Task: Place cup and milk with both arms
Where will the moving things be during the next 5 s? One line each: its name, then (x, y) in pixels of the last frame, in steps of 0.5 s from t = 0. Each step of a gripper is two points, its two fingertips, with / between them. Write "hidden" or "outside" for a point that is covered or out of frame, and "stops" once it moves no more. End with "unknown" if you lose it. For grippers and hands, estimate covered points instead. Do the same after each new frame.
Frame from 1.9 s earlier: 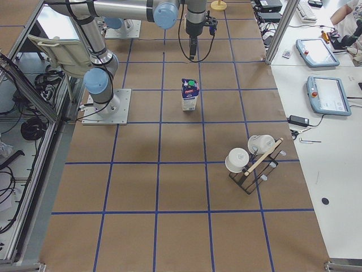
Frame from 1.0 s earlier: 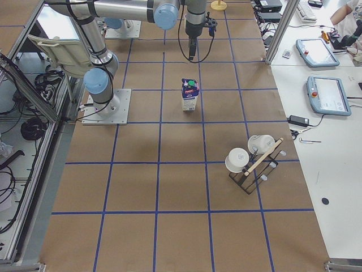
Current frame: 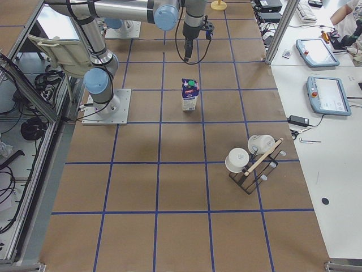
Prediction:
robot's left gripper: outside outside outside/(190, 3) (191, 11)/(191, 18) (190, 15)/(189, 22) (189, 20)/(189, 22) (190, 20)/(190, 21) (196, 22)/(196, 22) (203, 28)/(204, 28) (208, 39)/(209, 39) (204, 48)/(204, 48)
robot's right gripper: (187, 49)/(186, 61) (187, 48)/(186, 60) (190, 48)/(190, 60) (192, 48)/(192, 60) (193, 49)/(193, 62) (195, 50)/(195, 62) stops

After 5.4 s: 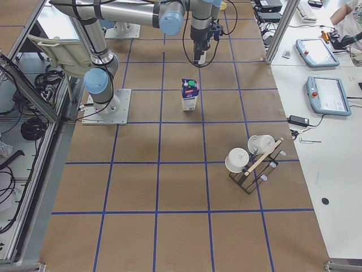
blue and white milk carton: (190, 95) (190, 95) (190, 95) (190, 95) (190, 95) (190, 95) (190, 95) (191, 95) (192, 95) (198, 91) (208, 80)
robot's left gripper: (202, 53)/(202, 54) (199, 52)/(202, 56) (203, 34)/(207, 41) (199, 5)/(202, 12) outside/(190, 2) outside outside stops
robot's right gripper: (196, 52)/(196, 64) (196, 51)/(196, 63) (196, 52)/(196, 64) (196, 58)/(195, 70) (194, 75)/(194, 87) (192, 80)/(193, 92) (192, 79)/(192, 91) (189, 81)/(190, 92) (190, 85)/(190, 90) (194, 82)/(195, 87) (208, 68)/(208, 72)

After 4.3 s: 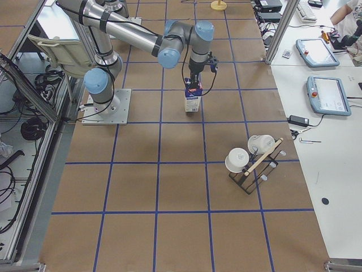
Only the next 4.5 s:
blue and white milk carton: (193, 96) (204, 85) (211, 74) (208, 66) (206, 62) stops
robot's right gripper: (192, 84)/(192, 89) (201, 75)/(202, 79) (211, 60)/(212, 64) (208, 53)/(208, 57) (205, 50)/(204, 54) (203, 49)/(203, 54) (207, 42)/(206, 54) (210, 43)/(209, 55) (198, 46)/(197, 56) (193, 43)/(191, 53)

